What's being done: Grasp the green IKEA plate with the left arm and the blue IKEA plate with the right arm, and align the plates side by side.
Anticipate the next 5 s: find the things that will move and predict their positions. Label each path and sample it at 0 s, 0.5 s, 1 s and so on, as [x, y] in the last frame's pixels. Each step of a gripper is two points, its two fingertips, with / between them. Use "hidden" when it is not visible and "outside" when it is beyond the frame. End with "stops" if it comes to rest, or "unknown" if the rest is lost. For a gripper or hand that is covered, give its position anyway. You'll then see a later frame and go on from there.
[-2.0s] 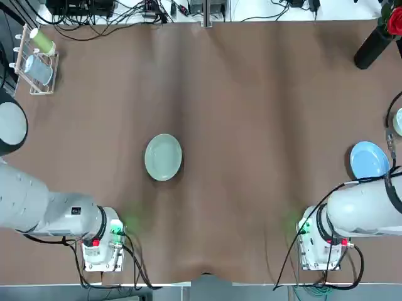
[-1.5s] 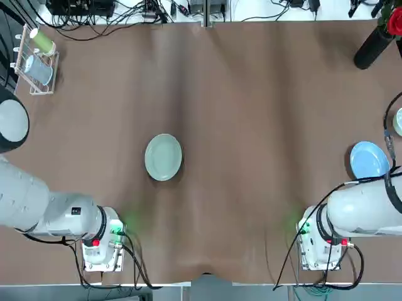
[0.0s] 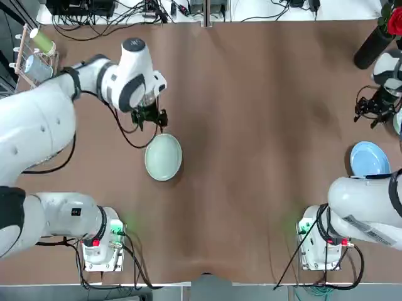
green plate: [163, 157] [163, 157] [163, 157] [164, 157] [168, 150] [171, 135] [172, 119] [174, 104] [175, 96] [176, 95] [177, 93]
blue plate: [370, 162] [370, 162] [370, 162] [370, 162] [369, 160] [367, 156] [364, 152] [361, 150] [356, 148] [348, 144] [339, 141]
left gripper: [141, 130]/[162, 132] [152, 144]/[171, 144] [160, 152]/[177, 152] [161, 150]/[178, 149] [161, 138]/[177, 138] [162, 124]/[178, 123] [164, 108]/[179, 106] [165, 95]/[181, 91] [167, 89]/[182, 85] [168, 87]/[184, 84] [174, 87]/[190, 85]
right gripper: [355, 121]/[372, 128] [354, 134]/[371, 142] [352, 145]/[368, 153] [348, 148]/[362, 156] [344, 146]/[356, 153] [340, 143]/[350, 149] [337, 142]/[346, 148] [334, 140]/[343, 146] [330, 138]/[338, 145] [322, 135]/[331, 141] [314, 131]/[322, 137]

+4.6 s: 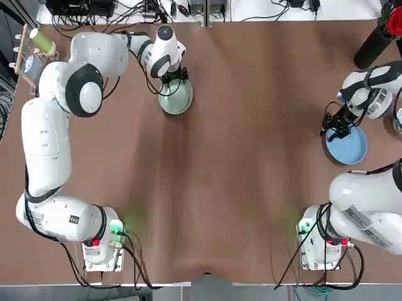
green plate: [176, 95] [178, 93] [180, 92] [183, 89] [185, 88] [189, 85] [197, 87] [201, 97] stops
blue plate: [347, 144] [337, 140] [332, 137] [322, 135] [313, 132] [305, 129] [295, 124] [291, 122] [283, 120] [280, 119] [280, 119]
left gripper: [168, 87]/[184, 84] [175, 87]/[191, 85] [177, 87]/[193, 83] [181, 87]/[197, 84] [185, 92]/[201, 88] [187, 98]/[203, 95] [191, 104]/[207, 100] [193, 114]/[210, 112] [196, 114]/[213, 112] [200, 114]/[218, 112] [202, 119]/[219, 118]
right gripper: [321, 134]/[329, 140] [313, 130]/[320, 137] [307, 129]/[315, 135] [299, 124]/[306, 131] [291, 121]/[298, 128] [282, 117]/[289, 124] [271, 110]/[278, 119] [269, 108]/[275, 116] [261, 105]/[268, 114] [258, 103]/[263, 112] [258, 102]/[263, 111]

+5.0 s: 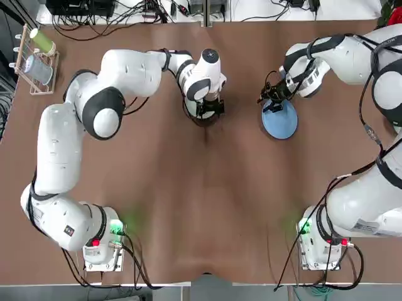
blue plate: [280, 119] [280, 119] [278, 118] [274, 114] [270, 113] [267, 112] [266, 112] [265, 111] [264, 110] [261, 104] [259, 103]
left gripper: [202, 119]/[219, 118] [203, 122]/[220, 122] [203, 117]/[220, 116] [193, 101]/[211, 100] [182, 81]/[200, 80] outside outside outside outside outside outside
right gripper: [258, 102]/[263, 111] [258, 103]/[263, 112] [257, 102]/[263, 110] [253, 100]/[259, 109] [249, 96]/[254, 106] [246, 95]/[251, 105] [245, 95]/[250, 104] [245, 94]/[250, 104] [244, 94]/[249, 103] [239, 93]/[244, 103] [238, 92]/[243, 102]

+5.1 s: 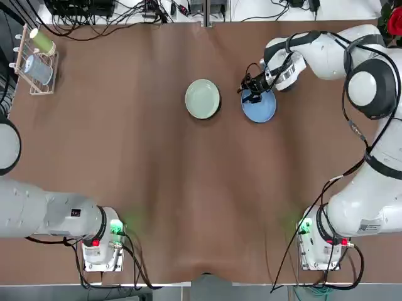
blue plate: [259, 103] [258, 103] [256, 102] [253, 101] [250, 101] [247, 100] [245, 100] [243, 100] [242, 100] stops
right gripper: [237, 92]/[242, 102] [236, 90]/[242, 99] [234, 88]/[239, 98] [232, 87]/[236, 97] [229, 86]/[234, 96] [227, 85]/[232, 95] [224, 85]/[229, 95] [222, 84]/[227, 95] [222, 84]/[226, 95] [220, 84]/[225, 95] [218, 84]/[222, 95]

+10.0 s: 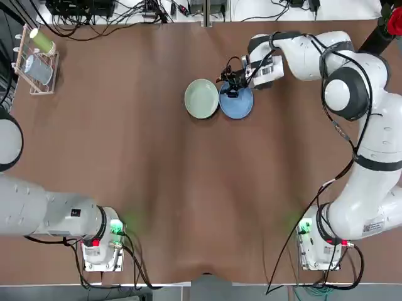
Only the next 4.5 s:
right gripper: [216, 82]/[220, 93] [216, 81]/[220, 92] [217, 77]/[220, 89] [222, 61]/[227, 73] [241, 56]/[247, 66] [276, 54]/[285, 60] [300, 51]/[312, 53] outside outside outside

